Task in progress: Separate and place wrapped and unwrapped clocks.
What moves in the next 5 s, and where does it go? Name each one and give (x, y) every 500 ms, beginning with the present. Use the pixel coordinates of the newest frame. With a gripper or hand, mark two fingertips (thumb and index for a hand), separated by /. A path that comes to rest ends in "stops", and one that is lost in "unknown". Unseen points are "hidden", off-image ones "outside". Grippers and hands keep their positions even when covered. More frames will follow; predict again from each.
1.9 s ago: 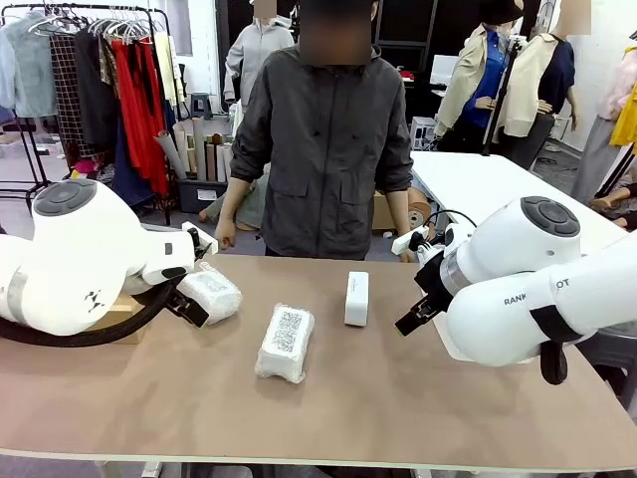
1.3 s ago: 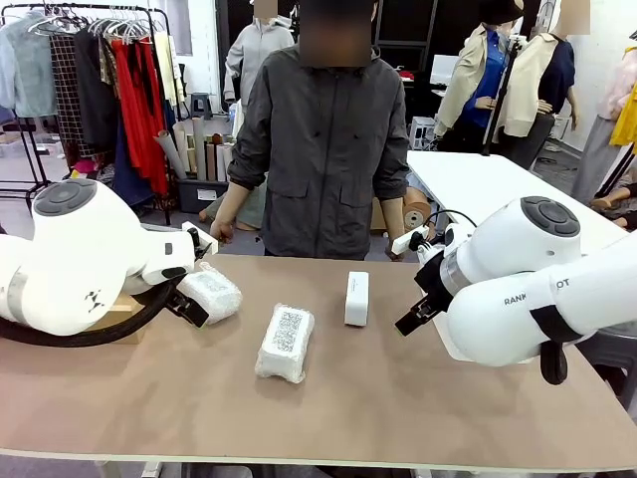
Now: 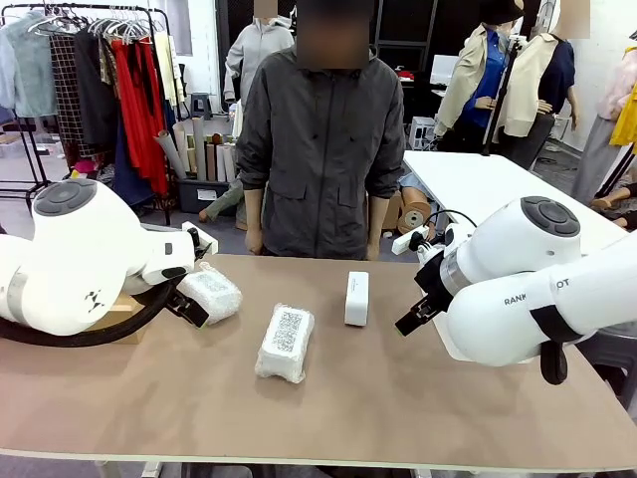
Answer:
hand on the left: (259, 252)/(253, 254) (260, 253)/(253, 255) (262, 251)/(256, 254) (274, 235)/(271, 240) outside outside outside outside outside outside outside
robot's left gripper: (201, 324)/(169, 303) (201, 324)/(169, 303) (201, 324)/(169, 303) (205, 331)/(175, 309) (194, 317)/(175, 292) (179, 297)/(176, 269) (180, 298)/(176, 270) (170, 285)/(178, 257) (158, 249)/(173, 221) (161, 235)/(172, 208) (156, 233)/(169, 208)
robot's right gripper: (430, 308)/(401, 330) (430, 308)/(401, 330) (430, 308)/(401, 330) (411, 315)/(382, 335) (422, 300)/(400, 320) (436, 270)/(426, 291) (436, 272)/(425, 294) (428, 251)/(423, 274) (430, 222)/(436, 246) (439, 220)/(449, 243) (438, 220)/(449, 241)

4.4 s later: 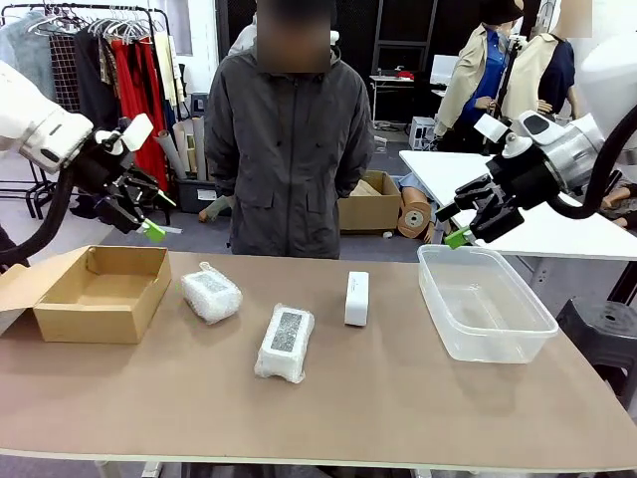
hand on the left: outside outside outside (228, 253)/(219, 259) (231, 242)/(217, 251) (236, 226)/(221, 239) (239, 228)/(225, 245) (241, 231)/(226, 250) (238, 231)/(223, 249) stops
hand on the right: outside outside outside (341, 252)/(344, 258) (360, 256)/(363, 262) (372, 254)/(375, 260) (373, 254)/(375, 260) (368, 252)/(370, 258) (362, 251)/(364, 258) stops
robot's left gripper: (161, 236)/(173, 209) (156, 232)/(169, 207) (155, 233)/(168, 208) (155, 233)/(168, 208) (155, 233)/(169, 209) (157, 227)/(172, 205) (158, 228)/(173, 206) (157, 228)/(173, 206) (157, 228)/(173, 206) (157, 228)/(173, 206) (163, 222)/(173, 202)

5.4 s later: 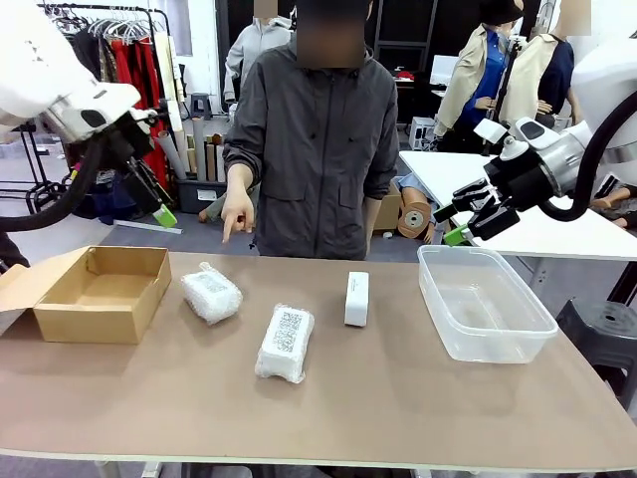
hand on the left: (239, 227)/(224, 243) (240, 227)/(224, 243) (242, 228)/(226, 244) (246, 229)/(230, 245) (247, 230)/(231, 246) (249, 231)/(233, 247) (250, 231)/(234, 247) (251, 231)/(235, 247) (251, 232)/(235, 248) (251, 232)/(235, 248) (270, 233)/(259, 240)
hand on the right: (363, 256)/(365, 262) (366, 257)/(368, 263) (368, 258)/(370, 264) (371, 259)/(373, 265) (373, 259)/(376, 265) stops
robot's left gripper: (172, 223)/(168, 202) (168, 232)/(180, 202) (179, 231)/(201, 202) (188, 235)/(211, 208) (195, 246)/(221, 222) (201, 259)/(229, 240) (200, 273)/(230, 257) (198, 287)/(227, 271) (198, 291)/(227, 276) (199, 296)/(228, 281) (204, 294)/(232, 278)

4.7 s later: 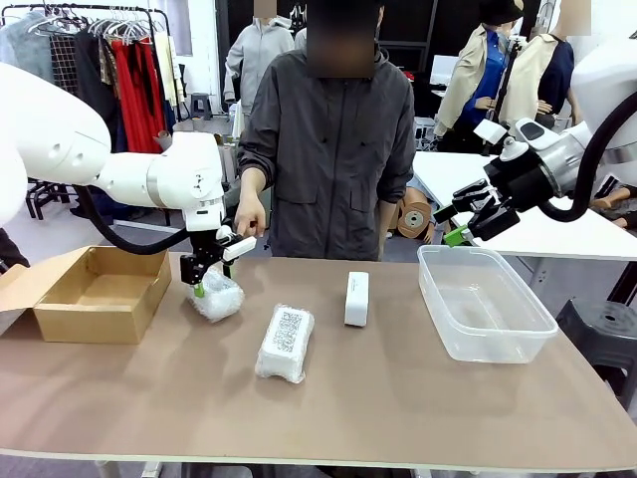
bubble-wrapped white clock: (214, 294) (218, 293) (218, 293) (218, 293) (212, 287) (209, 248) (204, 198) (205, 165) (207, 167) (208, 168) (191, 172)
hand on the left: (252, 232)/(236, 248) (282, 233)/(275, 234) (270, 252)/(262, 256) (268, 252)/(261, 256) outside outside outside outside outside outside outside
robot's left gripper: (201, 295)/(229, 279) (206, 295)/(233, 279) (205, 300)/(232, 285) (206, 299)/(231, 286) (203, 293)/(225, 281) (205, 253)/(224, 240) (203, 208)/(222, 194) (204, 171)/(225, 158) (205, 174)/(226, 161) (205, 174)/(226, 161) (199, 182)/(214, 171)

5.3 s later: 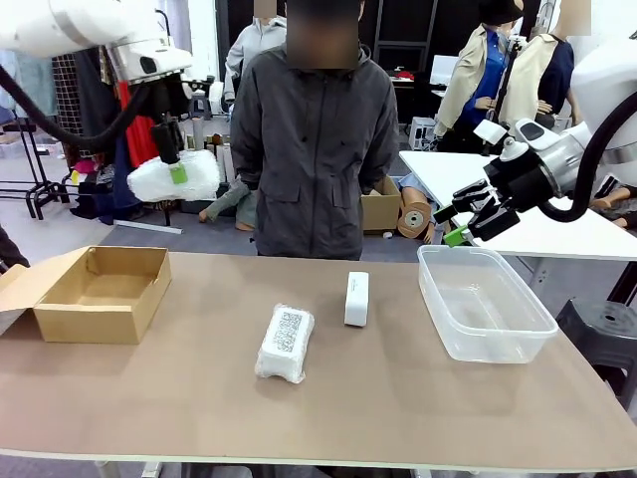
bubble-wrapped white clock: (174, 176) (155, 183) (136, 190) (116, 197) (117, 204) (106, 221) (88, 245) (82, 256) (84, 259) stops
robot's left gripper: (181, 182)/(185, 172) (145, 193)/(135, 181) (132, 198)/(117, 190) (134, 200)/(119, 192) (138, 202)/(118, 196) (134, 217)/(105, 214) (113, 243)/(80, 240) (108, 253)/(72, 251) stops

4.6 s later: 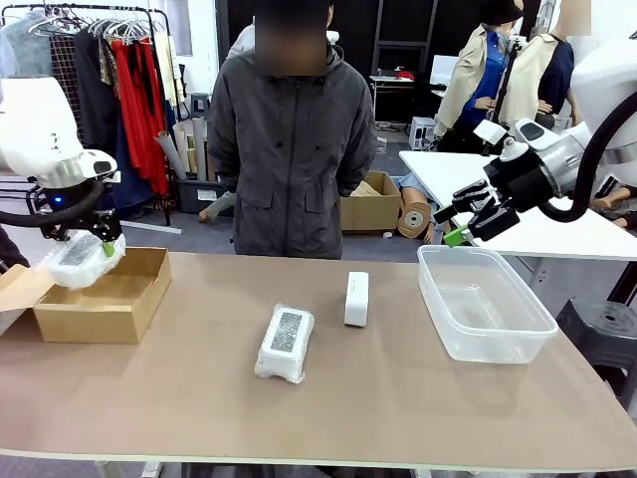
bubble-wrapped white clock: (85, 259) (87, 262) (92, 267) (93, 275) (93, 282) (92, 288) stops
robot's left gripper: (109, 254)/(74, 253) (110, 257)/(75, 256) (116, 262)/(81, 260) (115, 270)/(80, 267) (115, 280)/(81, 276) (111, 289)/(76, 284) (112, 294)/(77, 289) (112, 292)/(75, 286) (115, 286)/(73, 279) (114, 280)/(72, 273) (114, 279)/(71, 272)

